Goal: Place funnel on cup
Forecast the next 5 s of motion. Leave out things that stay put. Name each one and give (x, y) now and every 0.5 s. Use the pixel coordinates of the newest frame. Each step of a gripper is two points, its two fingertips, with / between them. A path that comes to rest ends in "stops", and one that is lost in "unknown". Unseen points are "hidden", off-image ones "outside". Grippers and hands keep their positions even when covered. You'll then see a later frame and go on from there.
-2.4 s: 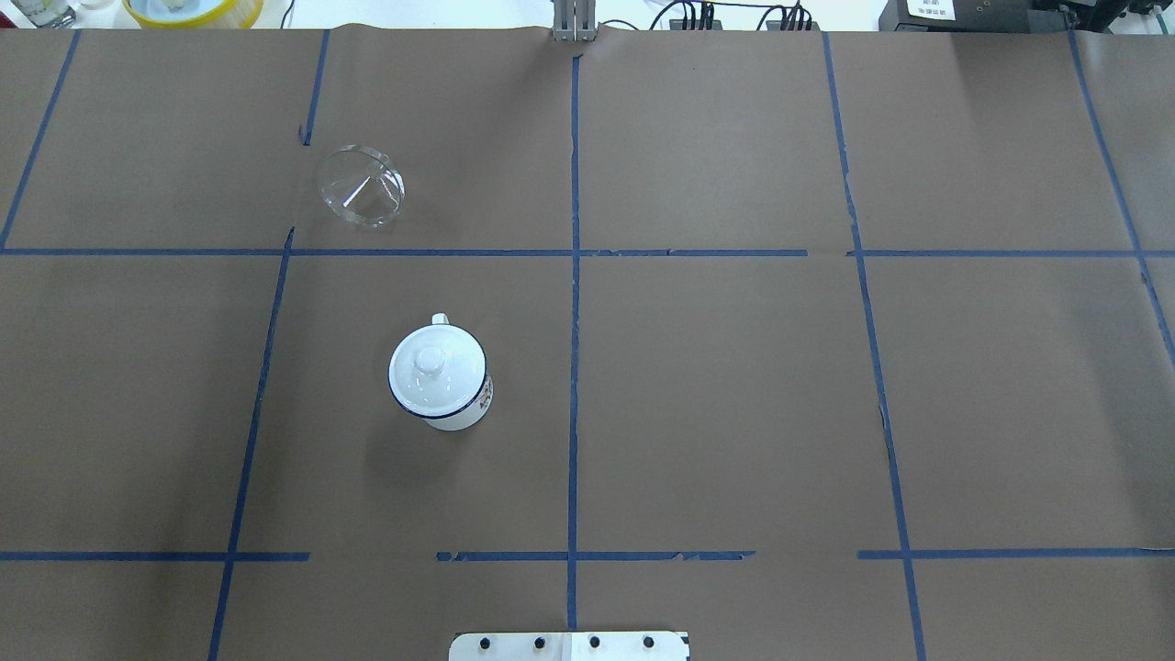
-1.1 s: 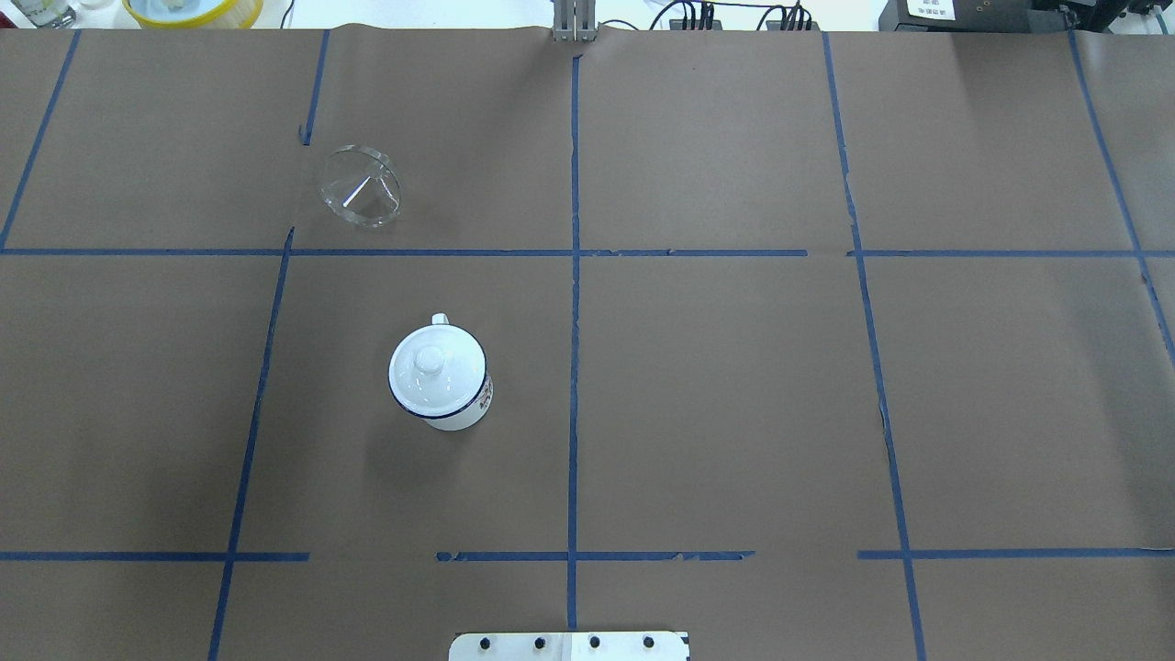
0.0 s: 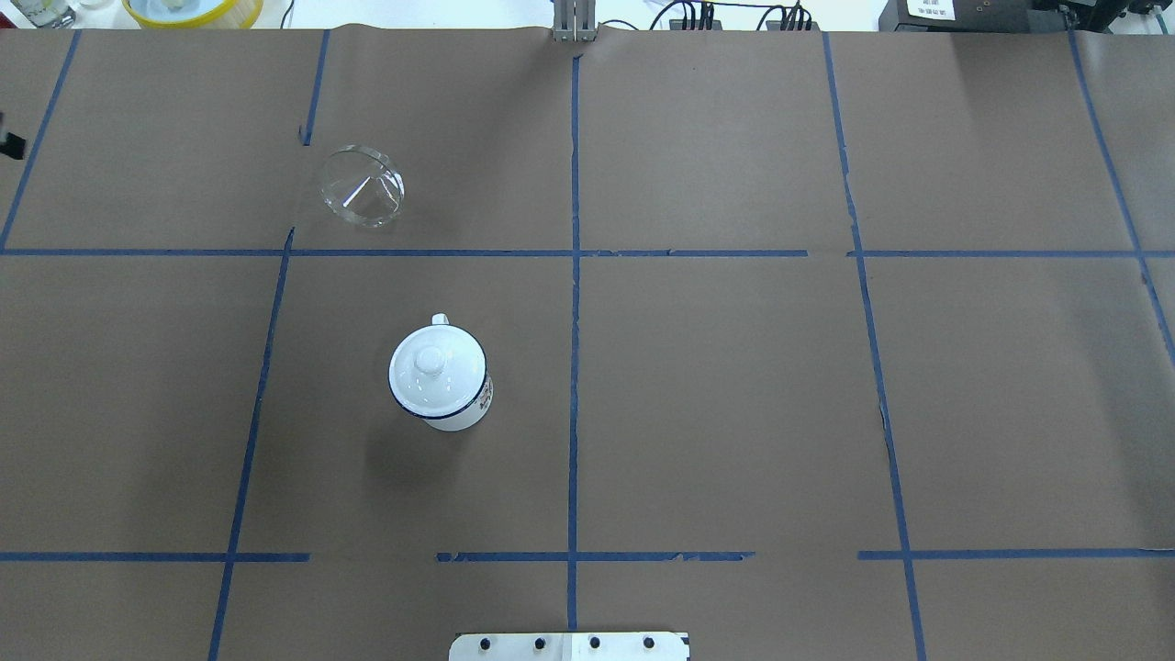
white round lid with knob: (437, 369) (437, 369) (437, 369) (437, 369) (437, 369) (437, 369) (437, 369) (437, 369) (439, 369) (430, 361) (365, 318)
robot's left gripper: outside/(15, 153) (191, 191)/(264, 175) (317, 275)/(394, 251) (360, 328)/(437, 303) (380, 360)/(456, 339) (392, 364)/(460, 347) (402, 361)/(462, 346) (402, 361)/(462, 346) (408, 360)/(456, 348) (416, 355)/(446, 348) (344, 305)/(377, 300)

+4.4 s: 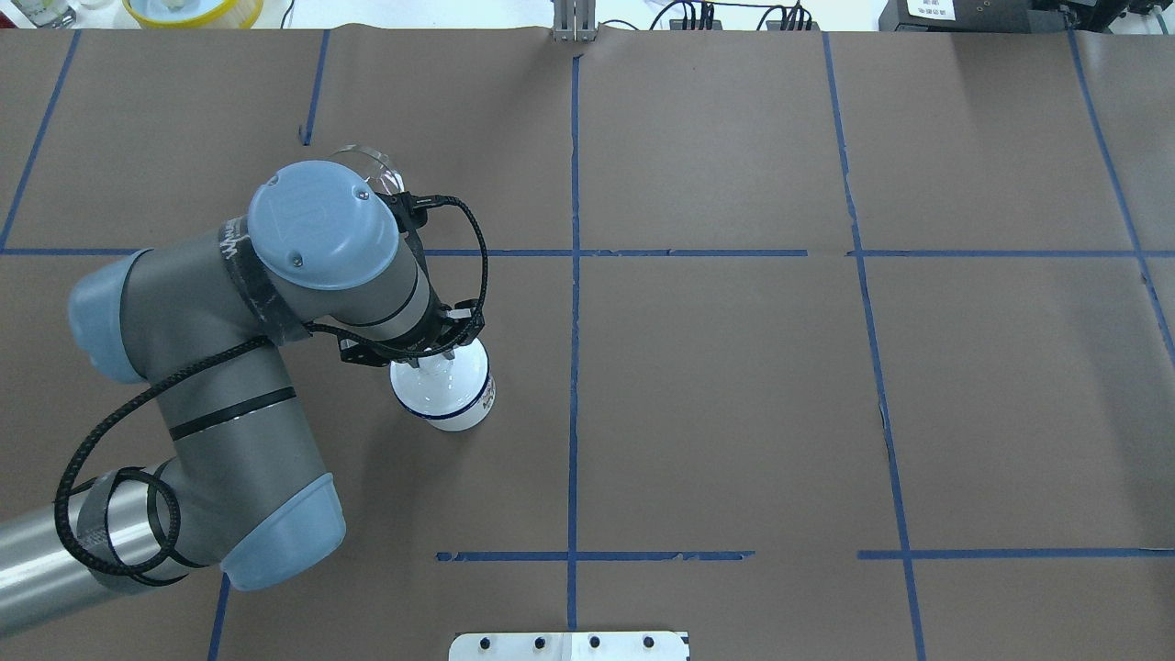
white round lid with knob: (439, 367) (374, 323) (289, 341) (291, 361) (303, 389) (310, 397) (316, 403) (322, 407) (332, 406) stops
robot's left gripper: (417, 357)/(446, 350) (363, 308)/(396, 302) (250, 326)/(283, 325) (266, 349)/(295, 347) (282, 379)/(309, 378) (289, 392)/(316, 391) (300, 396)/(326, 394) (299, 396)/(326, 394) (278, 393)/(337, 388) (242, 326)/(311, 309) (287, 243)/(327, 189)

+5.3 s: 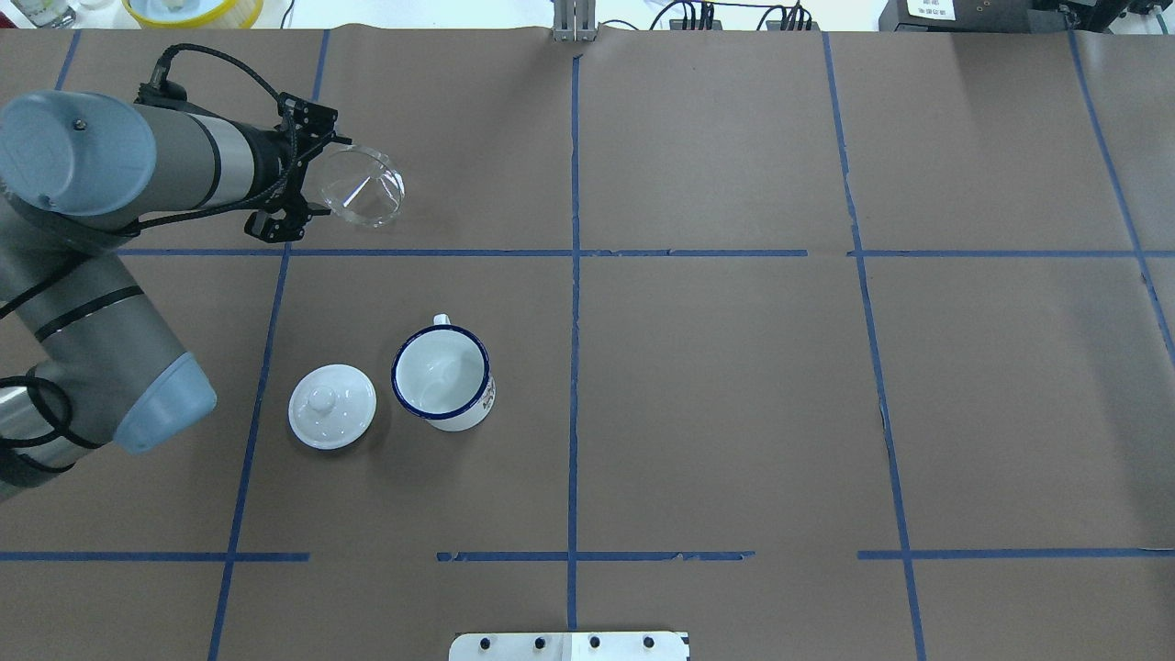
clear glass funnel: (362, 185) (362, 185) (361, 185) (358, 182) (358, 175) (354, 164) (346, 148) (329, 187) (362, 228) hidden hidden
robot's left gripper: (323, 206)/(343, 142) (341, 163)/(341, 100) (335, 161)/(333, 102) (340, 160)/(339, 108) (344, 140)/(344, 135) (352, 112)/(352, 110) (347, 96)/(348, 94) (351, 135)/(353, 132) (392, 185)/(395, 184) (432, 262)/(434, 261) (461, 329)/(464, 328)

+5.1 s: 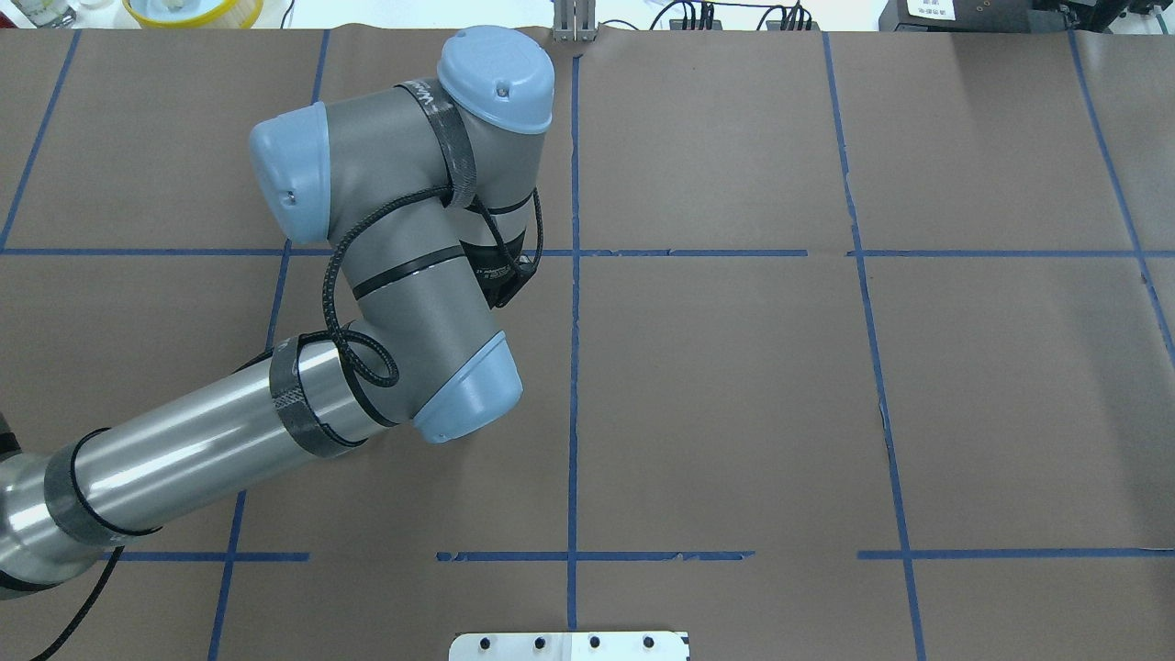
robot's left gripper: (467, 332)/(469, 331) (472, 333)/(474, 332) (474, 328)/(476, 327) (466, 329)/(477, 324) (407, 332)/(479, 304) (217, 238)/(311, 229) outside outside outside outside outside

